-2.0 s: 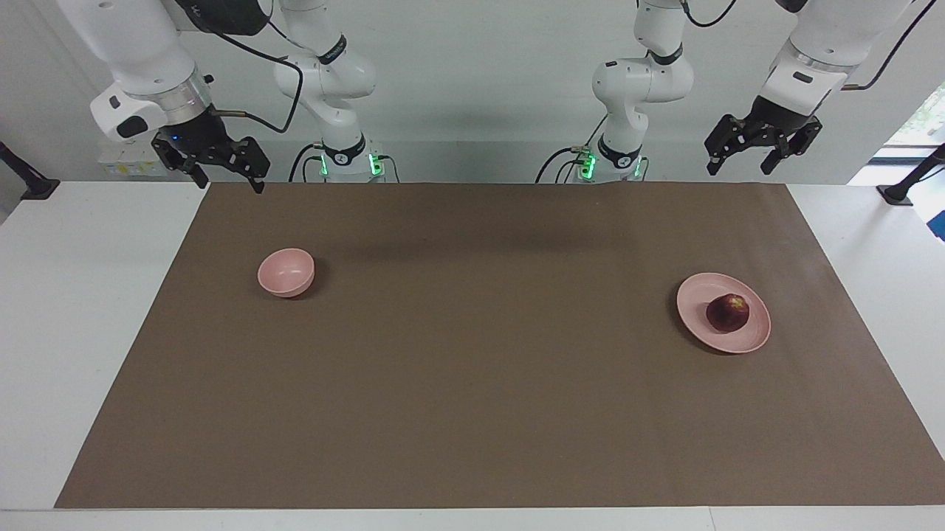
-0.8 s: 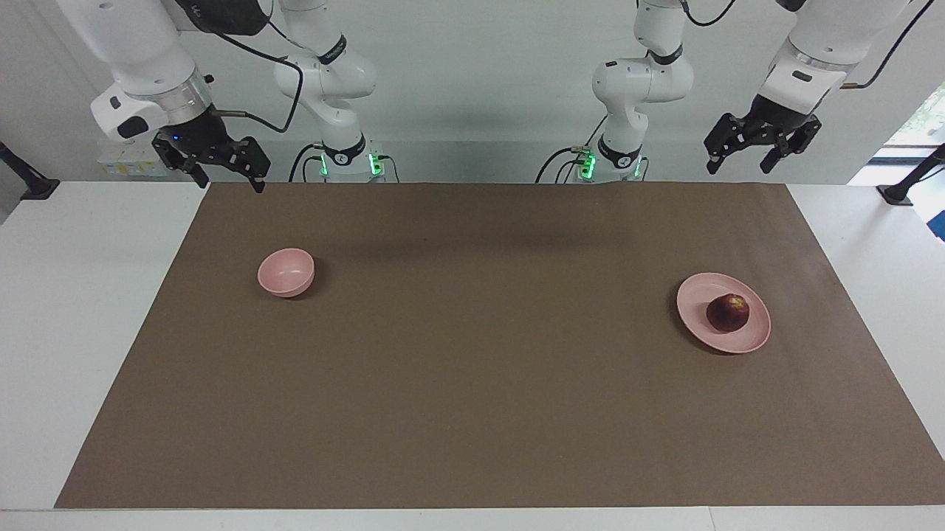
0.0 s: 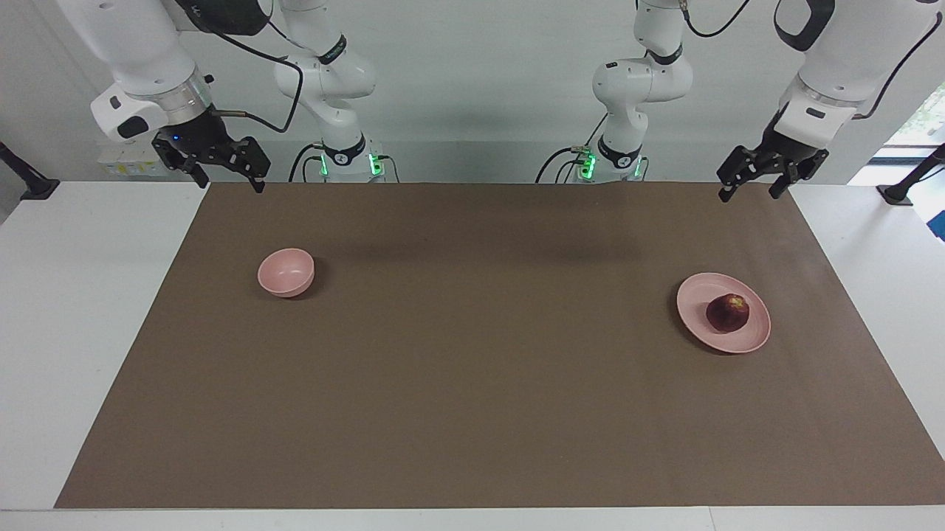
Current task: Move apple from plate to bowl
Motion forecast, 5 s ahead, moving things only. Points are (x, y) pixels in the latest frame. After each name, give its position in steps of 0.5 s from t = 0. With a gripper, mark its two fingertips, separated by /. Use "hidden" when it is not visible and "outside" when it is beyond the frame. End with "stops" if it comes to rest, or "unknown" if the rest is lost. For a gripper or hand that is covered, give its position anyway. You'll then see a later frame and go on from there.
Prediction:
dark red apple: (728, 313) (728, 313) (728, 313) (728, 313) (728, 313) (728, 313) (728, 313) (729, 314) (731, 309) (707, 296) (681, 282)
robot's left gripper: (726, 197)/(773, 194) (760, 261)/(801, 254) (738, 311)/(776, 304) (716, 314)/(752, 308) (713, 318)/(748, 311) (710, 318)/(745, 312) (712, 319)/(739, 315) (713, 320)/(738, 316) (718, 314)/(742, 310) (697, 298)/(715, 298) (671, 290)/(684, 294)
robot's right gripper: (206, 183)/(259, 188) (206, 183)/(259, 188) (207, 183)/(259, 188) (208, 183)/(261, 188) (210, 184)/(263, 188) (211, 184)/(264, 188) (211, 184)/(264, 188) (212, 184)/(264, 188) (212, 184)/(264, 188) (212, 184)/(264, 188) (239, 184)/(287, 188)

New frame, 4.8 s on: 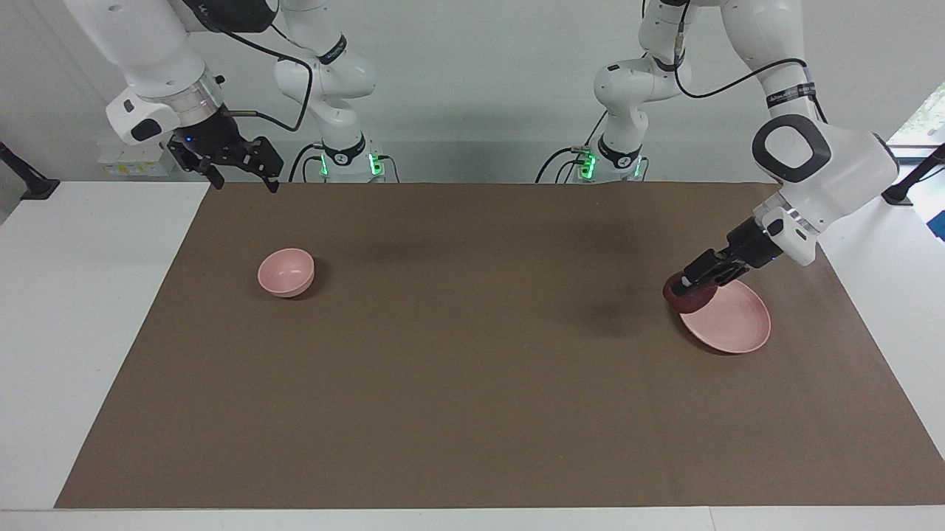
dark red apple: (688, 292) (669, 263) (645, 229) (614, 199) (591, 194) (568, 189) (557, 184) (557, 183) (552, 182) (530, 189) (486, 201)
robot's left gripper: (677, 293)/(692, 295) (669, 271)/(677, 279) (640, 223)/(645, 240) (602, 177)/(604, 202) (559, 174)/(566, 201) (554, 174)/(561, 202) (542, 172)/(550, 199) (541, 171)/(550, 198) (542, 166)/(552, 199) (549, 166)/(562, 202) (575, 186)/(605, 206)
robot's right gripper: (223, 185)/(274, 188) (291, 178)/(332, 184) (397, 175)/(421, 193) (495, 195)/(504, 226) (534, 188)/(539, 221) (537, 180)/(545, 214) (544, 173)/(552, 207) (546, 178)/(553, 205) (546, 177)/(552, 204) (521, 187)/(529, 213) (480, 201)/(500, 214)

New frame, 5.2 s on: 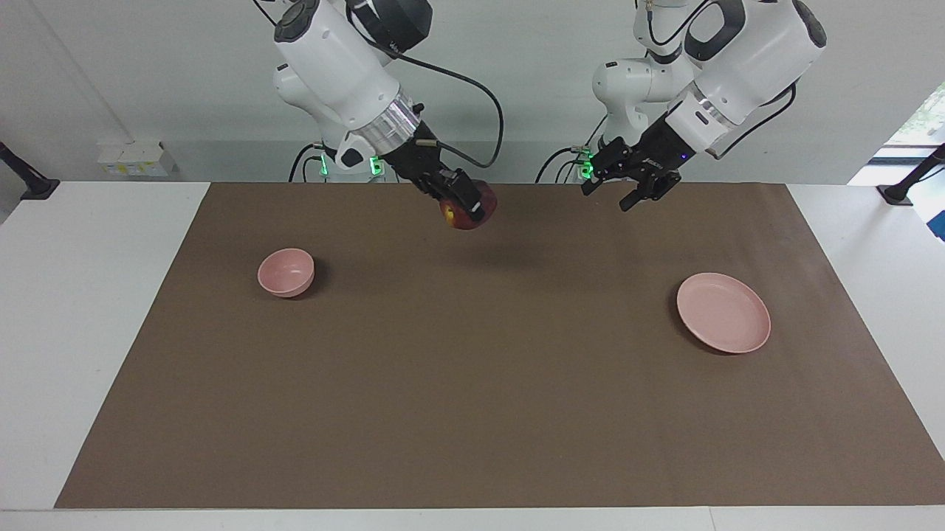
dark red apple: (468, 205) (397, 219) (333, 220) (288, 247) (279, 267) (281, 271) (284, 274) stops
robot's left gripper: (586, 192)/(620, 207) (630, 206)/(674, 211) (688, 189)/(736, 189) (710, 183)/(761, 184) (718, 182)/(768, 181) (722, 182)/(772, 180) (729, 182)/(778, 179) (726, 183)/(776, 181) (723, 184)/(773, 182) (728, 184)/(778, 182) (735, 184)/(785, 181)
robot's right gripper: (456, 208)/(480, 217) (385, 224)/(418, 232) (321, 218)/(356, 231) (275, 247)/(305, 261) (264, 265)/(291, 277) (267, 270)/(292, 281) (264, 265)/(298, 282) (252, 251)/(292, 262) (228, 219)/(273, 228) (211, 190)/(262, 194) (206, 192)/(259, 195)

